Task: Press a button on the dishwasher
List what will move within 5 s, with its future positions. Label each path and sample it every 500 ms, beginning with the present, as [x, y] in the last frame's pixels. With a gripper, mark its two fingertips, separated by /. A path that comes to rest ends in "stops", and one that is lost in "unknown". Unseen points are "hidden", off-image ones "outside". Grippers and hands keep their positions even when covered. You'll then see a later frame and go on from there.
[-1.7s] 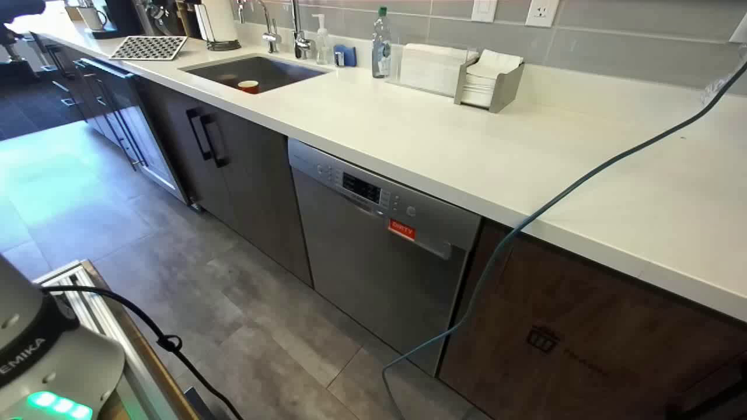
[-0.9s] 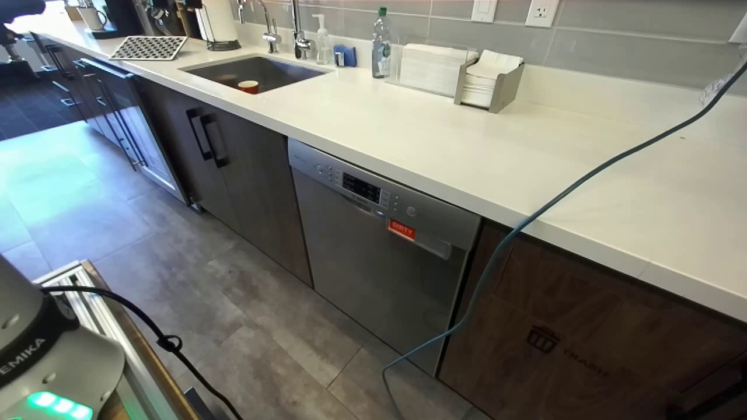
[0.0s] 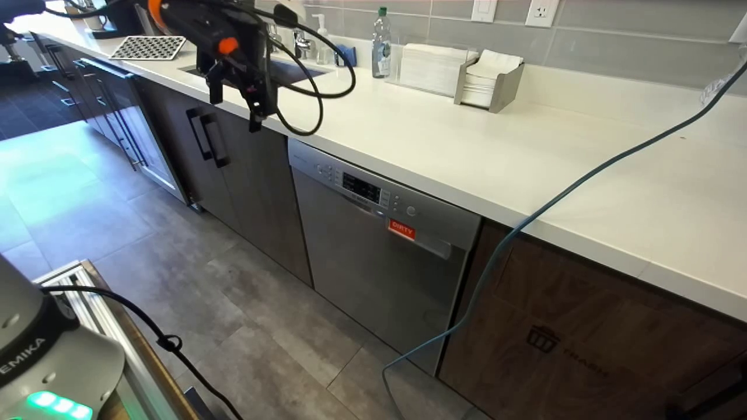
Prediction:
gripper: [256, 130]/[221, 105] [278, 151]/[242, 130] [298, 158]/[263, 141] [296, 162]/[260, 144] [304, 170]/[270, 153] [314, 174]/[282, 158] [322, 177]/[292, 160] [324, 183]/[305, 173] [324, 177]/[321, 176] [328, 177]/[328, 177] [330, 179]/[330, 179]

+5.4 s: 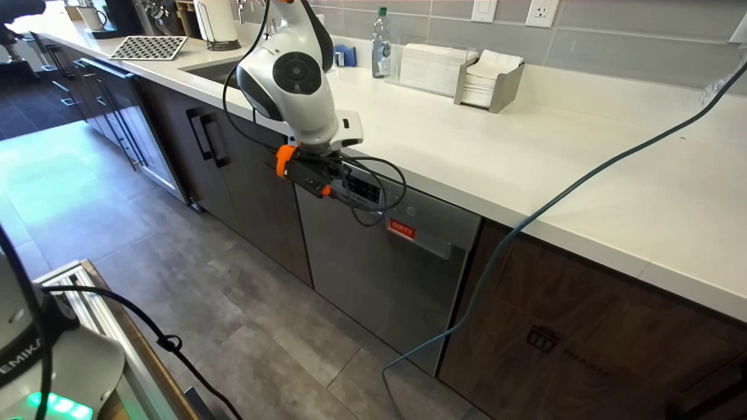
gripper: [333, 178]/[333, 177] [336, 177]/[336, 176] [336, 177]/[336, 177] [336, 177]/[336, 177] [336, 177]/[336, 177] [336, 177]/[336, 177] [339, 176]/[338, 176] [334, 193]/[323, 187] [322, 212]/[295, 199] [310, 206]/[279, 192] [297, 178]/[264, 163]

